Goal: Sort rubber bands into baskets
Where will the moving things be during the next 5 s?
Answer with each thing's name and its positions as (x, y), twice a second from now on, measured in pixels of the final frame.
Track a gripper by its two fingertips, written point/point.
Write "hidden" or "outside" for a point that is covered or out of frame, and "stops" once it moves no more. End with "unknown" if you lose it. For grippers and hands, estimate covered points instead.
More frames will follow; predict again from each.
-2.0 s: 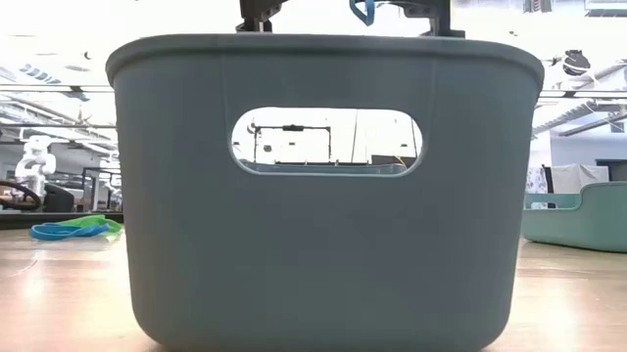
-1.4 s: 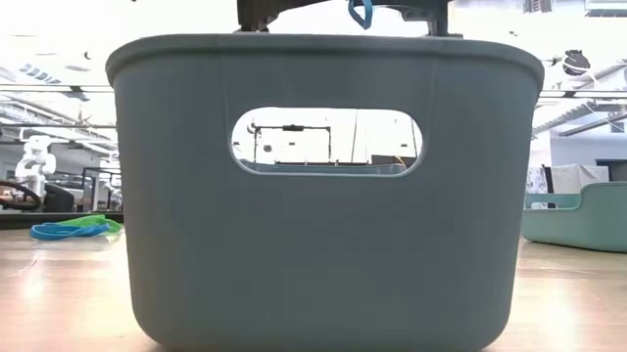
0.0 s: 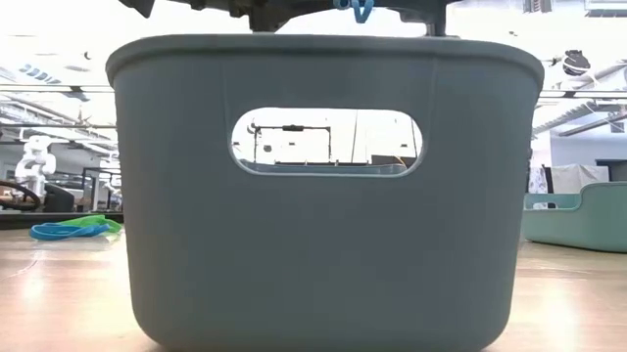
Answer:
blue rubber band: (355, 5) hidden (303, 26) (338, 90) (368, 123) (331, 149) (319, 161) hidden hidden hidden hidden
left gripper: (348, 5)/(347, 0) outside (281, 15)/(279, 14) (294, 77)/(289, 72) (313, 99)/(309, 94) (311, 126)/(308, 119) (318, 137)/(309, 127) (327, 37)/(292, 37) (276, 29)/(268, 24) (328, 33)/(310, 41) (338, 34)/(318, 44)
right gripper: (355, 3)/(355, 0) (361, 3)/(361, 0) (377, 0)/(377, 0) outside outside outside outside outside outside outside outside

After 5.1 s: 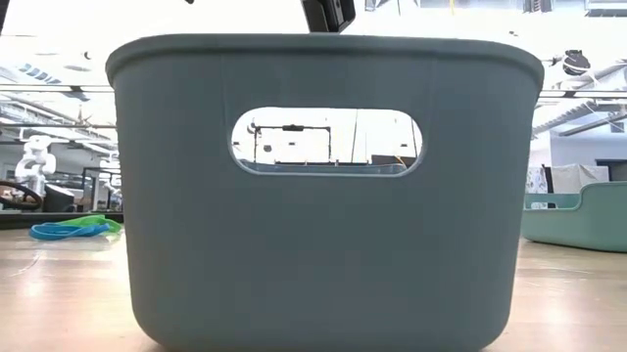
blue rubber band: hidden hidden hidden (289, 101) (307, 122) hidden hidden hidden hidden hidden hidden
blue rubber band: (66, 233) (66, 233) (66, 233) (66, 233) (66, 233) (66, 233) (66, 233) (66, 233) (66, 233) (71, 233) (147, 160)
left gripper: (338, 34)/(318, 44) (333, 39)/(325, 41) (289, 87)/(280, 89) (245, 135)/(235, 137) (246, 145)/(233, 146) (250, 125)/(220, 122) (155, 115)/(128, 115) (71, 204)/(62, 205) (76, 233)/(71, 237) (94, 237)/(89, 239) (154, 158)/(149, 159)

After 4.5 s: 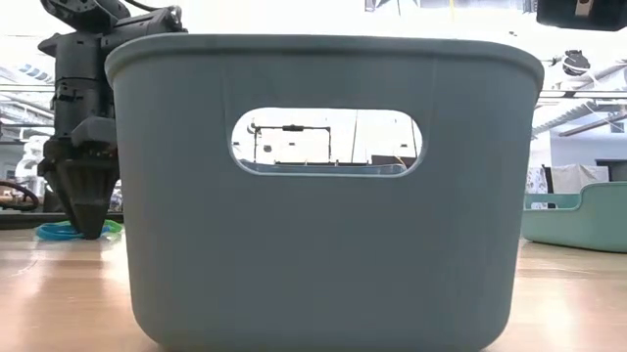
blue rubber band: (71, 233) (147, 160) (224, 87) (301, 15) (304, 97) (304, 140) hidden hidden hidden hidden hidden
left gripper: (94, 237)/(89, 239) (154, 158)/(149, 159) (214, 79)/(209, 80) (274, 0)/(269, 0) (297, 51)/(289, 48) (302, 127)/(303, 108) (303, 142)/(314, 111) (333, 115)/(323, 116) (328, 174)/(318, 176) (342, 194)/(333, 197) (352, 213)/(345, 216)
right gripper: outside outside outside outside outside outside outside outside (480, 98)/(495, 98) (472, 114)/(487, 114) (465, 127)/(480, 127)

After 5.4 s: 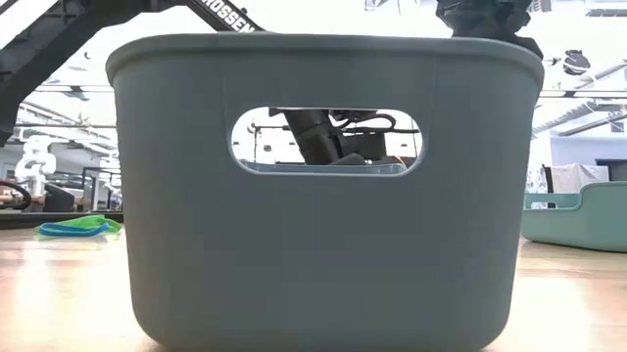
blue rubber band: hidden hidden (324, 139) (315, 148) (306, 156) hidden hidden hidden hidden hidden hidden
left gripper: (351, 224)/(345, 226) (348, 203)/(342, 205) (342, 117)/(336, 117) (334, 124)/(327, 124) (325, 131)/(317, 131) (324, 165)/(325, 150) (317, 154)/(325, 134) (306, 74)/(295, 67) (290, 34)/(254, 36) (261, 59)/(238, 59) (262, 55)/(244, 54)
right gripper: (465, 127)/(480, 127) (465, 127)/(480, 127) (470, 122)/(485, 122) (463, 112)/(478, 112) (456, 103)/(470, 103) (456, 103)/(470, 103) (454, 101)/(468, 101) (439, 125)/(454, 125) (423, 178)/(435, 179) (426, 209)/(434, 211) (434, 214)/(438, 215)

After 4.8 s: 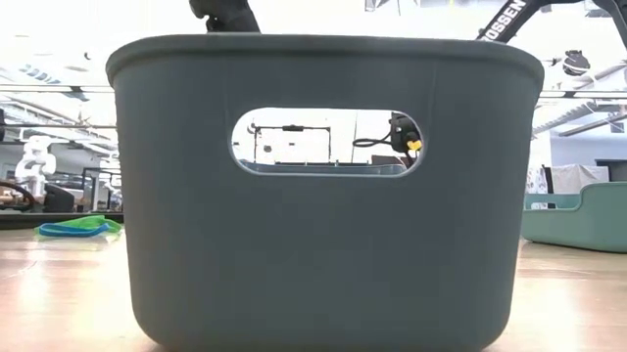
blue rubber band: hidden hidden hidden (399, 3) (372, 5) (362, 11) (361, 12) (359, 13) (352, 15) (343, 16) (347, 19)
left gripper: (255, 64)/(235, 64) (272, 42)/(257, 39) (304, 25)/(293, 15) (347, 20)/(346, 0) (352, 22)/(357, 1) (353, 30)/(358, 9) (347, 29)/(348, 6) (343, 23)/(341, 1) (345, 15)/(341, 0) (348, 12)/(344, 0) (348, 9)/(346, 2)
right gripper: (431, 223)/(436, 225) (437, 200)/(442, 200) (433, 129)/(438, 128) (407, 15)/(408, 14) (374, 0)/(374, 0) (354, 0)/(354, 0) (353, 0)/(353, 0) (352, 0)/(352, 0) (346, 0)/(346, 0) (339, 0)/(339, 0) (340, 3)/(340, 0)

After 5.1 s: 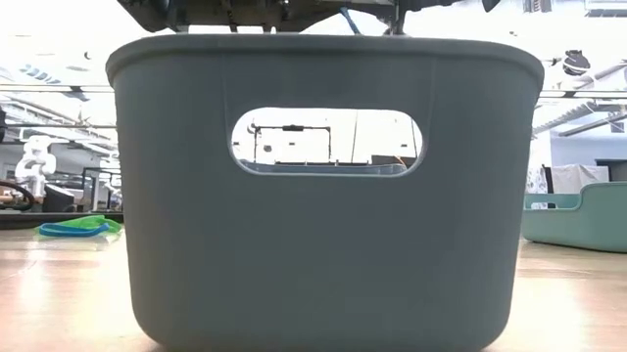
blue rubber band: (348, 20) (309, 12) (302, 52) (296, 92) (289, 132) (331, 169) hidden hidden hidden hidden hidden
left gripper: (348, 8)/(347, 3) (304, 0)/(302, 0) (300, 36)/(297, 34) (296, 72)/(293, 68) (292, 108)/(288, 103) (269, 111)/(284, 78) (230, 103)/(240, 73) (216, 99)/(230, 73) (211, 95)/(225, 70) (228, 51)/(258, 37) (244, 17)/(280, 6)
right gripper: (341, 4)/(341, 0) (390, 5)/(390, 0) (433, 31)/(435, 21) (476, 57)/(479, 42) (519, 83)/(524, 64) (529, 98)/(539, 78) (556, 122)/(560, 106) (573, 148)/(576, 131) (585, 155)/(587, 139) (568, 97)/(571, 79) (593, 62)/(594, 43)

